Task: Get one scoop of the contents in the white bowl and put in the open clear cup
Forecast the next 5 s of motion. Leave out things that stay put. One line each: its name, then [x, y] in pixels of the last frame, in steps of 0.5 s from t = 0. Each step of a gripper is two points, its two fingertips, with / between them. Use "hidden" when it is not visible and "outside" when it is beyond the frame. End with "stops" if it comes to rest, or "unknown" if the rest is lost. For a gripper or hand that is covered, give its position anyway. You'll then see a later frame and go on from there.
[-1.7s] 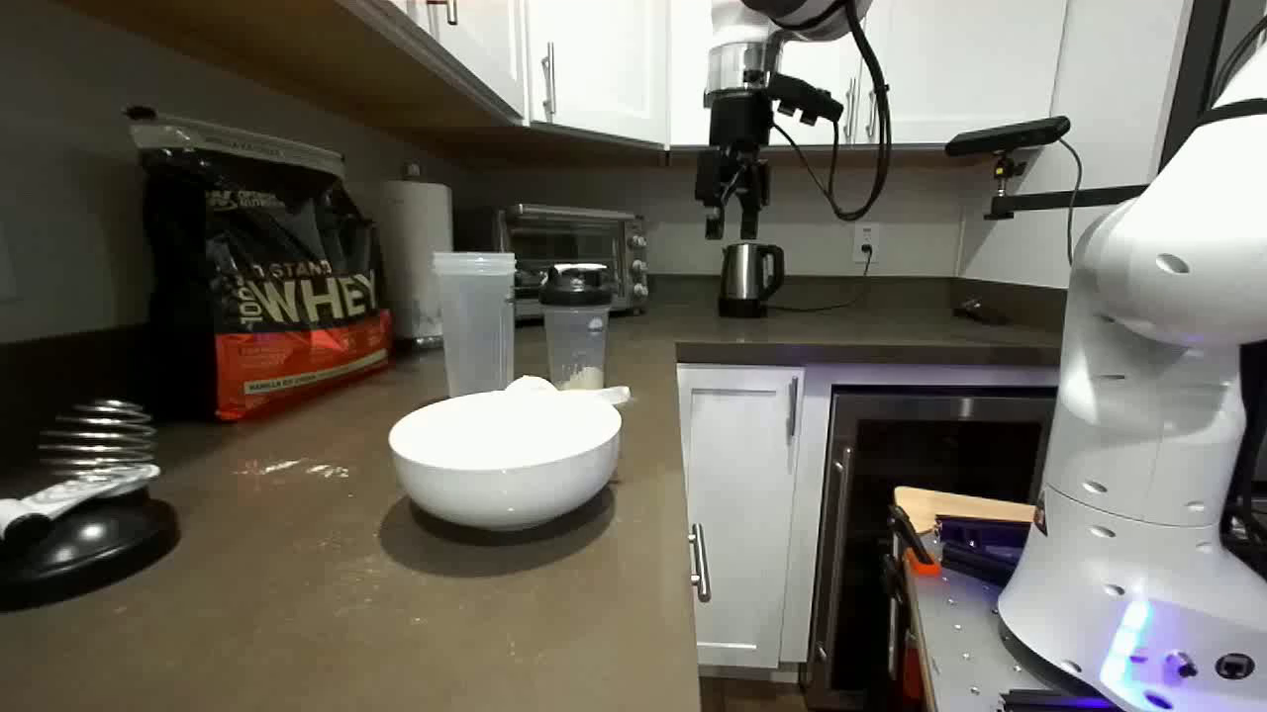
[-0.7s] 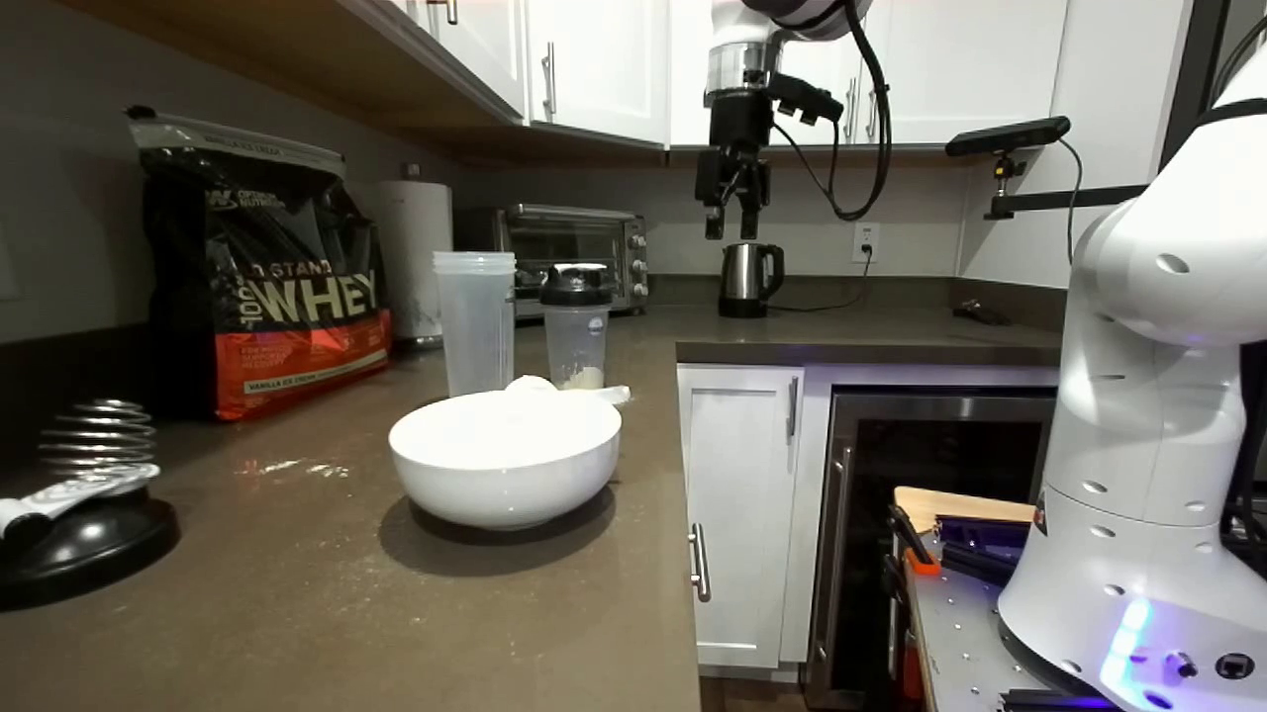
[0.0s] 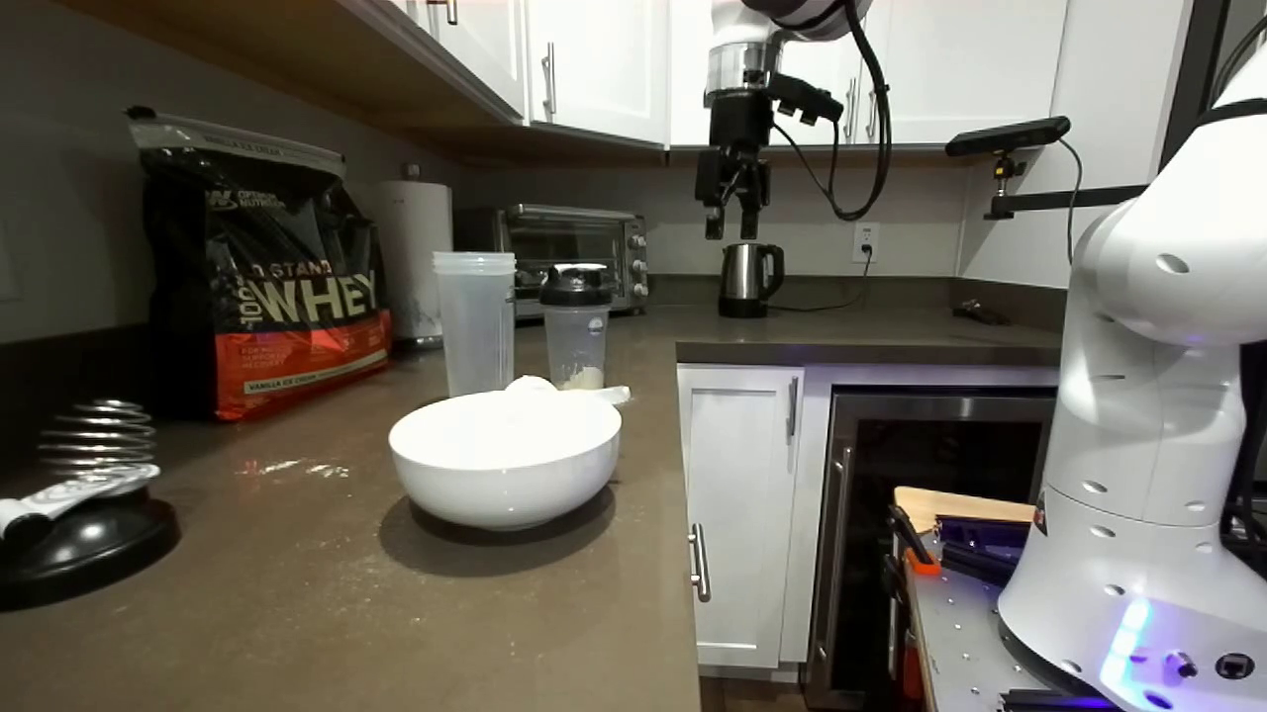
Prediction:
gripper: [748, 240]/[715, 241] [735, 261]/[704, 258] [708, 289]/[687, 283] [673, 322]/[665, 309] [642, 354]/[639, 335] [617, 370]/[612, 352] [593, 374]/[588, 357] [586, 385]/[582, 368] [589, 394]/[587, 383] [590, 399]/[588, 390] [591, 405]/[589, 397]

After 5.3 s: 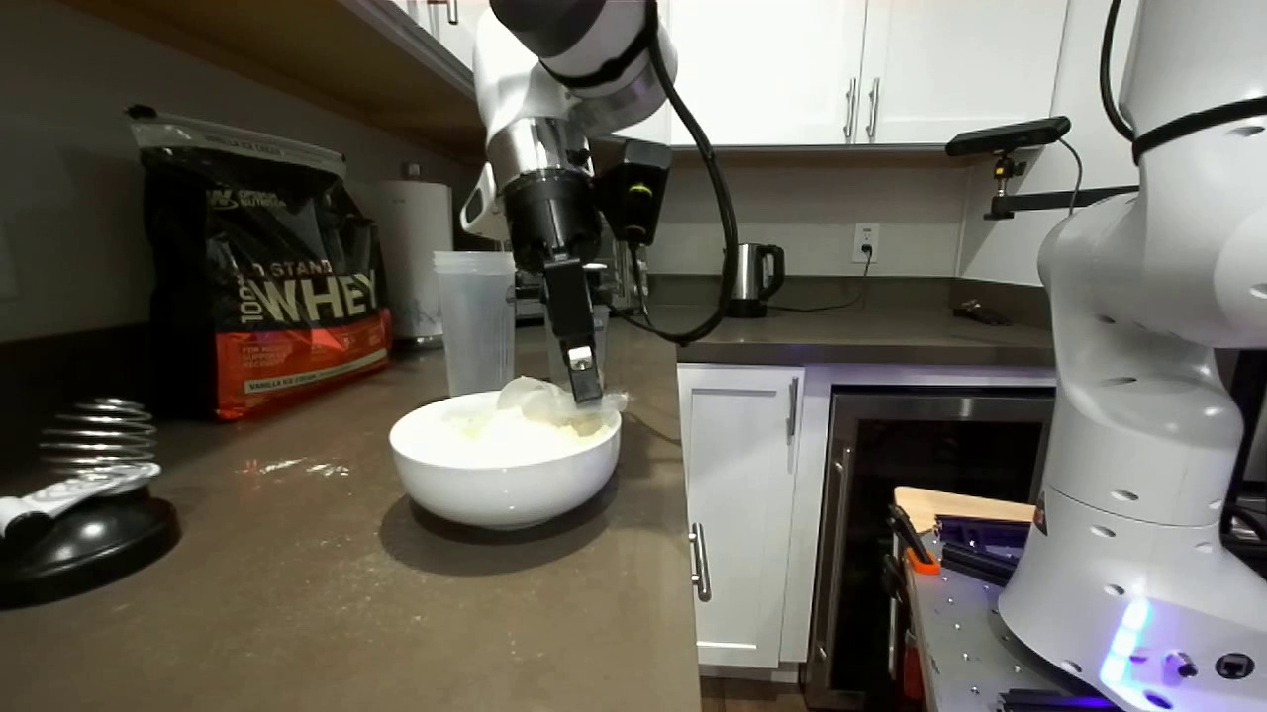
clear plastic scoop: [552, 401] [551, 401] [550, 401] [544, 401] [537, 400] [532, 381] [526, 364] [521, 379] stops
gripper: [592, 408]/[591, 403] [593, 410]/[592, 402] [583, 408]/[581, 399] [569, 412]/[566, 409] [565, 411]/[565, 410] [563, 401]/[563, 400] [559, 373]/[559, 372] [548, 388]/[548, 389] [544, 389]/[544, 391] stops

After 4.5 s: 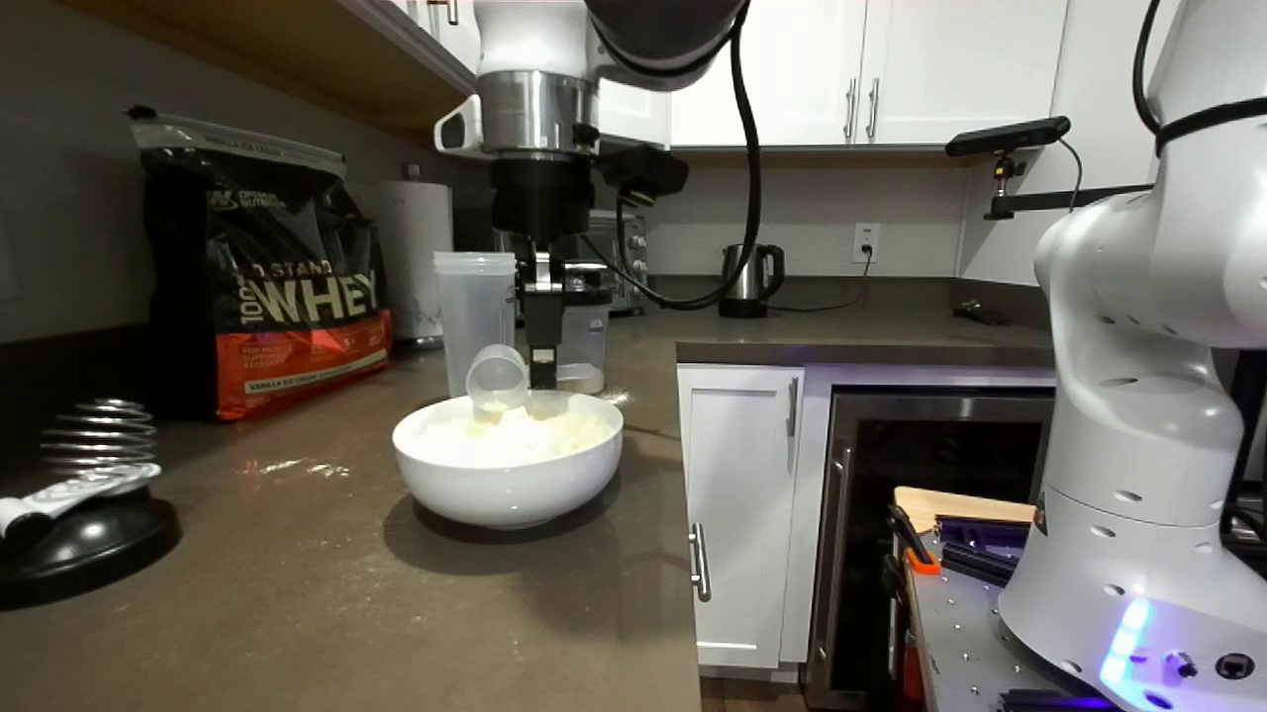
clear plastic scoop: [521, 376] [516, 379] [511, 381] [507, 384] [511, 391] [519, 402] [519, 403] [517, 402] [526, 399] stops
gripper: [544, 385]/[544, 388] [536, 391]/[536, 394] [532, 392]/[532, 395] [528, 392]/[529, 395] [532, 398]/[533, 402] [541, 412]/[542, 415] [541, 413]/[542, 417] [539, 411]/[540, 415] [549, 407]/[550, 410] stops

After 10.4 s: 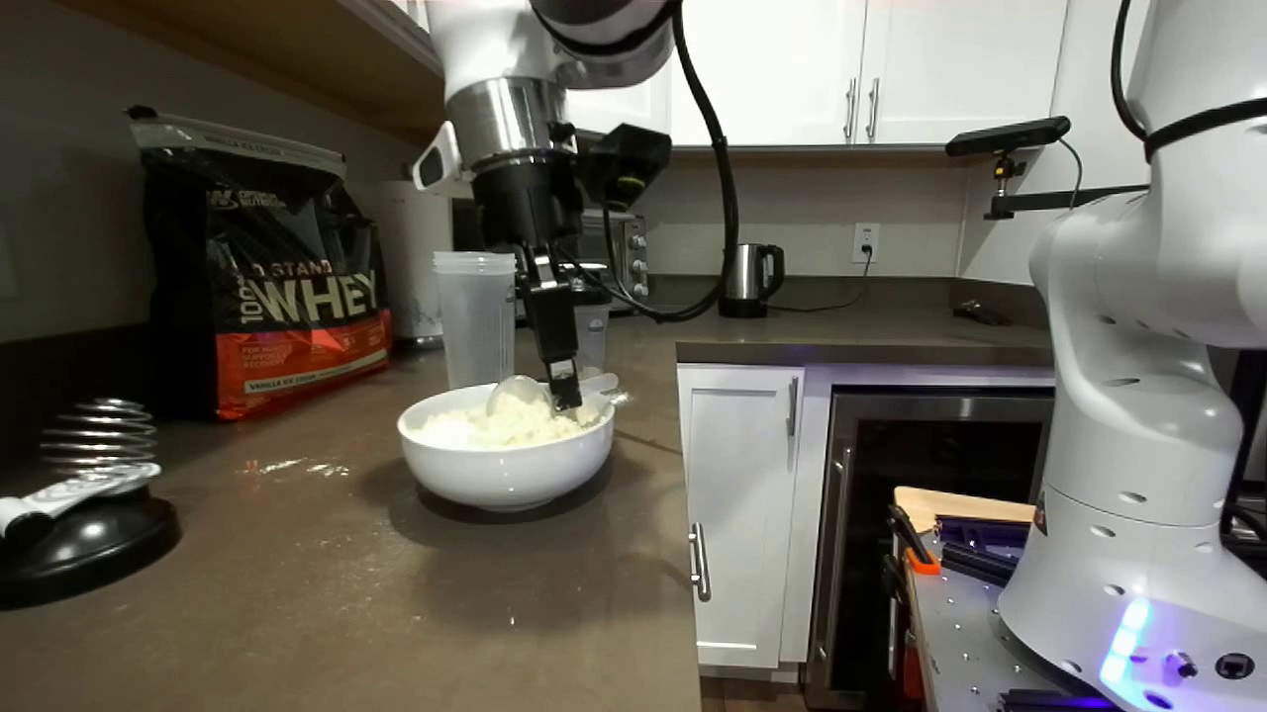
clear plastic scoop: [541, 400] [539, 401] [540, 406] [541, 407] [535, 403] [529, 390] [522, 359] [516, 327] [508, 281] [496, 238] [482, 204]
gripper: [569, 407]/[570, 408] [567, 407]/[567, 409] [568, 410]/[568, 412] [572, 416]/[573, 417] [566, 410]/[566, 411] [559, 397]/[559, 398] [555, 390]/[555, 390] [548, 346]/[547, 345] [540, 297]/[540, 296] [525, 257]/[523, 254] [510, 217]/[508, 214]

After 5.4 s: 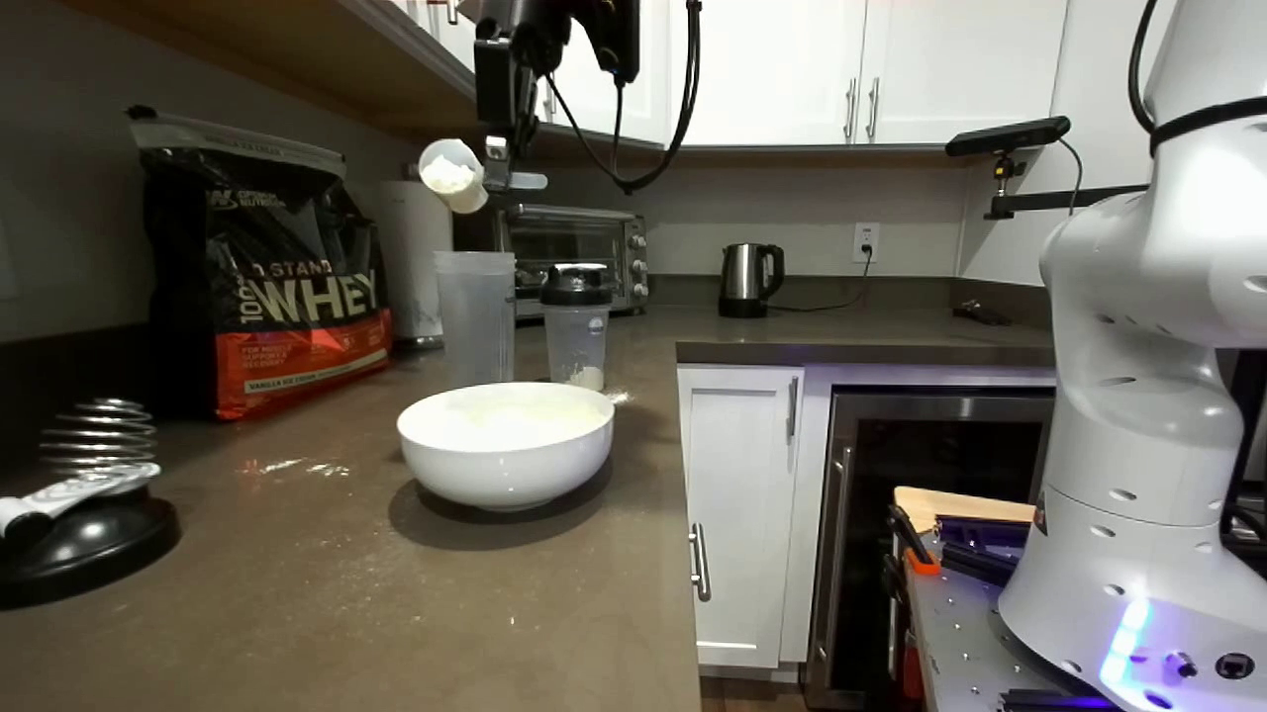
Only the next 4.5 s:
clear plastic scoop: [471, 178] [475, 186] [479, 194] [483, 202] [486, 209] [489, 215] [487, 223] stops
gripper: [499, 196]/[497, 193] [495, 198]/[493, 195] [493, 204]/[491, 202] [506, 218]/[504, 217] [513, 224]/[511, 222] [511, 229]/[508, 228] [509, 239]/[507, 239] [506, 246]/[503, 246] [506, 248]/[504, 249] [501, 240]/[498, 240]

